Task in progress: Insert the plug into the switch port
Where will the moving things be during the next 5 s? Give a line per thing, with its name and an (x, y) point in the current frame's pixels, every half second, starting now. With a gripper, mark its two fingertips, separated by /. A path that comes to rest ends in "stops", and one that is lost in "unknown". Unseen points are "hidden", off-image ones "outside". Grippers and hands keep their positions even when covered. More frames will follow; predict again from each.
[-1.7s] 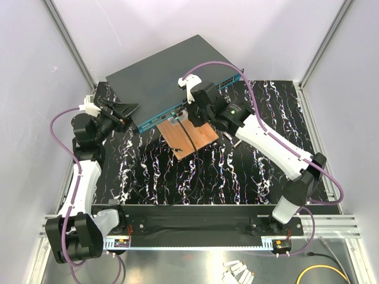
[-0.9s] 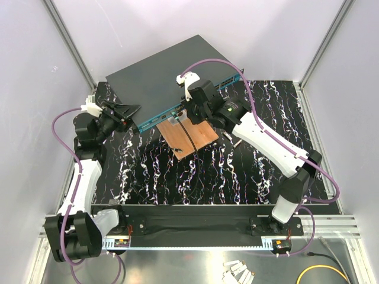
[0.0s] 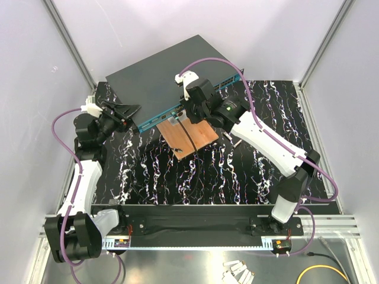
robot's left gripper: (137, 114)/(139, 106) (137, 114)/(139, 106) (137, 114)/(139, 106) (138, 114)/(139, 106) (138, 114)/(140, 106) (138, 114)/(140, 106) (138, 114)/(140, 106) (138, 114)/(140, 106) (138, 114)/(140, 106) (137, 115)/(140, 105) (119, 110)/(123, 99)
robot's right gripper: (189, 114)/(191, 113) (188, 112)/(190, 111) (185, 110)/(187, 109) (182, 117)/(194, 108) (194, 117)/(198, 114) (189, 112)/(192, 110) (188, 109)/(188, 109) (187, 109)/(187, 109) (187, 109)/(187, 109) (197, 113)/(204, 108) (228, 132)/(238, 127)

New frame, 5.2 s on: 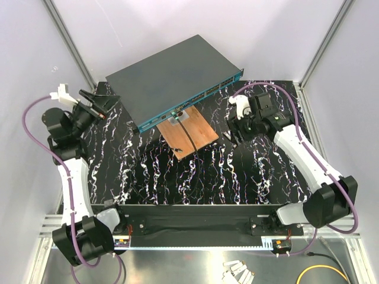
small silver transceiver plug: (237, 143) (237, 143) (237, 143) (237, 142) (236, 141) (236, 142) (236, 143) (236, 143) (235, 135) (218, 131) (204, 139)
robot's left gripper: (114, 105)/(119, 96) (112, 94)/(122, 95) (112, 95)/(123, 97) (113, 97)/(123, 98) (112, 96)/(122, 97) (112, 95)/(122, 96) (112, 95)/(122, 96) (112, 95)/(122, 96) (118, 92)/(130, 97) (156, 97)/(164, 113) (193, 130)/(195, 147)
robot's right gripper: (232, 141)/(243, 134) (234, 148)/(242, 143) (239, 139)/(245, 140) (237, 140)/(244, 142) (235, 138)/(243, 140) (235, 140)/(241, 142) (235, 144)/(240, 146) (233, 149)/(235, 150) (235, 144)/(235, 144) (221, 135)/(221, 135) (202, 152)/(202, 152)

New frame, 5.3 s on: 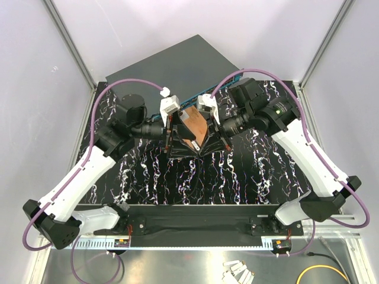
small silver transceiver plug: (195, 145) (195, 146) (192, 133) (189, 122) (188, 119) (189, 118) (189, 116) (194, 116) (200, 114) (198, 110) (194, 107)
robot's left gripper: (196, 138)/(197, 153) (198, 145)/(198, 149) (193, 140)/(193, 140) (184, 117)/(184, 117) (184, 115)/(184, 115) (186, 115)/(186, 115) (186, 117)/(188, 114) (129, 92)/(139, 86) (117, 116)/(123, 103) (123, 116)/(127, 102) (131, 117)/(134, 104)
robot's right gripper: (200, 152)/(200, 152) (199, 154)/(199, 154) (202, 152)/(205, 138) (197, 132)/(204, 115) (191, 126)/(197, 110) (189, 122)/(193, 114) (190, 120)/(191, 118) (201, 123)/(202, 122) (206, 123)/(207, 122) (204, 120)/(206, 119) (199, 117)/(200, 116)

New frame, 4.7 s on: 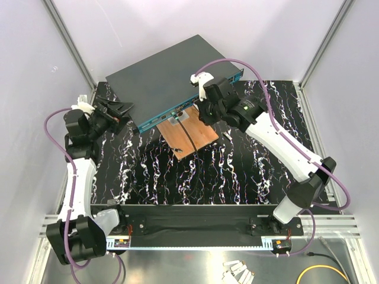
robot's left gripper: (128, 117)/(131, 103) (135, 115)/(137, 104) (138, 114)/(140, 105) stops
robot's right gripper: (202, 117)/(203, 117) (198, 116)/(199, 115) (197, 117)/(198, 116) (198, 116)/(199, 115) (198, 116)/(200, 115) (197, 117)/(198, 116) (196, 116)/(198, 115) (196, 116)/(197, 115) (196, 115)/(197, 114) (195, 115)/(197, 114) (194, 112)/(195, 111)

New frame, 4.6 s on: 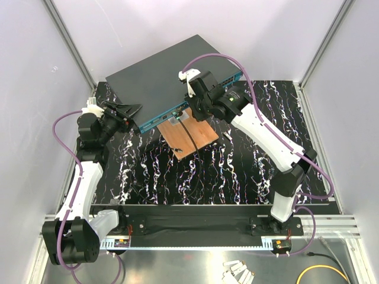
robot's right gripper: (195, 115)/(197, 114) (193, 112)/(195, 111) (191, 110)/(193, 109) (189, 118)/(199, 111) (200, 115)/(204, 112) (193, 110)/(196, 108) (191, 107)/(193, 106) stops

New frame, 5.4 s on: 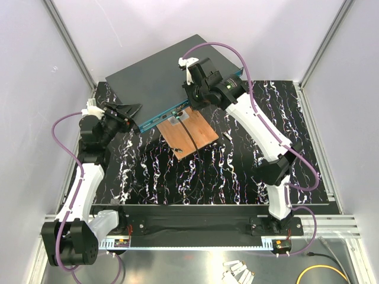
robot's left gripper: (139, 114)/(141, 106) (139, 114)/(141, 106) (140, 115)/(142, 106) (140, 115)/(142, 106) (140, 115)/(142, 106) (140, 115)/(142, 106) (140, 115)/(142, 106) (139, 115)/(142, 106) (138, 116)/(143, 106) (130, 115)/(137, 103) (123, 101)/(131, 92)
robot's right gripper: (190, 105)/(190, 105) (191, 105)/(191, 105) (192, 106)/(192, 106) (197, 108)/(197, 108) (193, 104)/(193, 104) (192, 104)/(192, 104) (192, 104)/(192, 104) (202, 108)/(202, 108) (232, 134)/(238, 130) (233, 138)/(239, 136) (228, 139)/(234, 137)

